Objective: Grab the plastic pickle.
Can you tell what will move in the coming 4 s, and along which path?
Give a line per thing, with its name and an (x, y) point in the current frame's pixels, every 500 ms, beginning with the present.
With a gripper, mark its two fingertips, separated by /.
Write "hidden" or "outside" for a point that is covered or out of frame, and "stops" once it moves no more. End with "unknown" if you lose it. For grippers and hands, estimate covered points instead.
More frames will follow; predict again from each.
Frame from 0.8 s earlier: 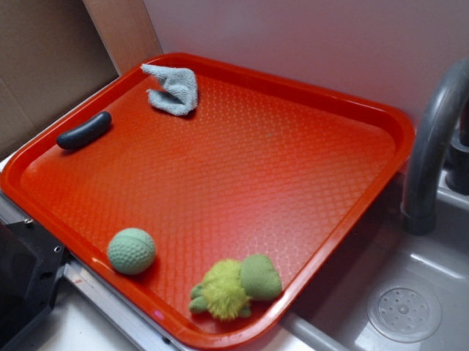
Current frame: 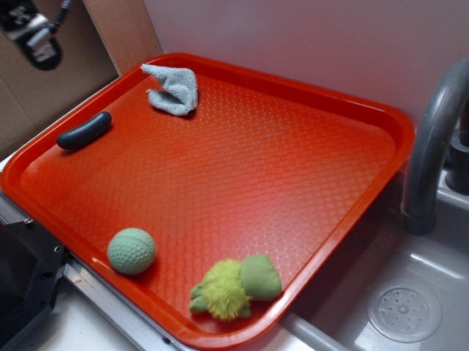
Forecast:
dark green plastic pickle: (85, 132) (85, 132) (85, 132) (85, 132) (88, 136) (90, 134) (72, 91) (51, 38) (38, 6)
robot's right gripper: (30, 32)/(54, 50) (68, 54)/(88, 69) (69, 54)/(88, 69) (89, 113)/(107, 127) (89, 127)/(108, 144) (93, 127)/(111, 140) (84, 111)/(98, 119) (65, 26)/(84, 32) (65, 7)/(84, 12)

